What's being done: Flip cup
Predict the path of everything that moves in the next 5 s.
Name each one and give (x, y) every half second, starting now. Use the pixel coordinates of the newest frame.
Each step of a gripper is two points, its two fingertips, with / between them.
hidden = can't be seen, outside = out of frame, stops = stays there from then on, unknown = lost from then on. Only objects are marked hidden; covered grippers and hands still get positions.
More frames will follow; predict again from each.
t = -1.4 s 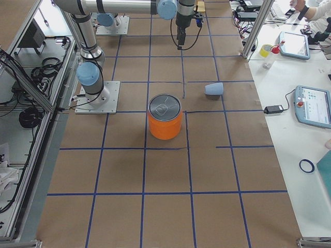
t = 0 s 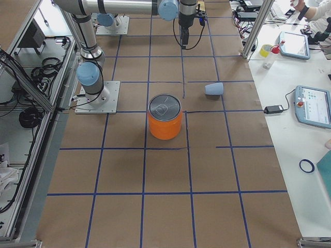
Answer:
light blue cup: (214, 89) (214, 89) (214, 89) (214, 89) (214, 89) (214, 89) (214, 89) (215, 89) (215, 89) (216, 88) (220, 72)
robot's right gripper: (182, 40)/(183, 49) (183, 40)/(184, 49) (188, 41)/(189, 50) (203, 50)/(204, 59) (205, 71)/(205, 81) (209, 79)/(209, 89) (211, 83)/(211, 93) (211, 84)/(211, 94) (212, 86)/(212, 95) (213, 86)/(213, 94) (216, 70)/(218, 78)

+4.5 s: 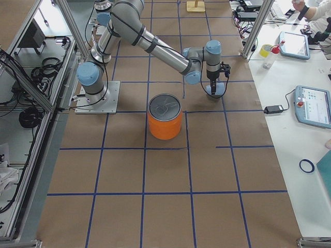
light blue cup: (216, 89) (219, 73) (215, 50) (208, 43) (202, 42) (196, 41) (193, 40) (191, 42) stops
robot's right gripper: (212, 87)/(213, 95) (216, 72)/(218, 80) (211, 46)/(214, 54) (206, 37)/(212, 41) (200, 41)/(209, 41) (192, 42)/(201, 41) (189, 42)/(198, 40) (187, 44)/(196, 42) (184, 46)/(193, 44) (183, 44)/(193, 43) (188, 40)/(199, 39)

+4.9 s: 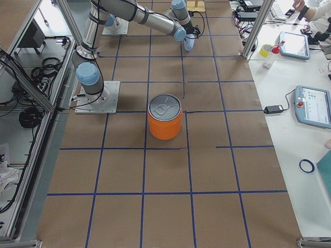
light blue cup: (189, 43) (188, 43) (187, 42) (186, 42) (187, 41) (188, 40) (191, 34) (197, 23) (200, 16) (199, 15) (198, 18)
robot's left gripper: outside outside (190, 11)/(194, 11) (190, 29)/(194, 27) (188, 36)/(192, 32) (189, 39)/(191, 37) (196, 31)/(197, 31) (203, 21)/(204, 21) (203, 16)/(203, 16) (200, 17)/(200, 18) (201, 13)/(200, 18)
robot's right gripper: (186, 40)/(197, 39) (193, 42)/(205, 43) (197, 45)/(206, 51) (195, 42)/(200, 51) (192, 43)/(192, 53) (191, 43)/(189, 53) (189, 44)/(188, 54) (189, 43)/(187, 53) (184, 39)/(182, 49) (182, 37)/(181, 47) (181, 40)/(181, 50)

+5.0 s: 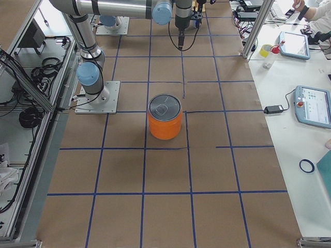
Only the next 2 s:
robot's left gripper: (201, 12)/(200, 17) (198, 1)/(197, 8) outside outside outside

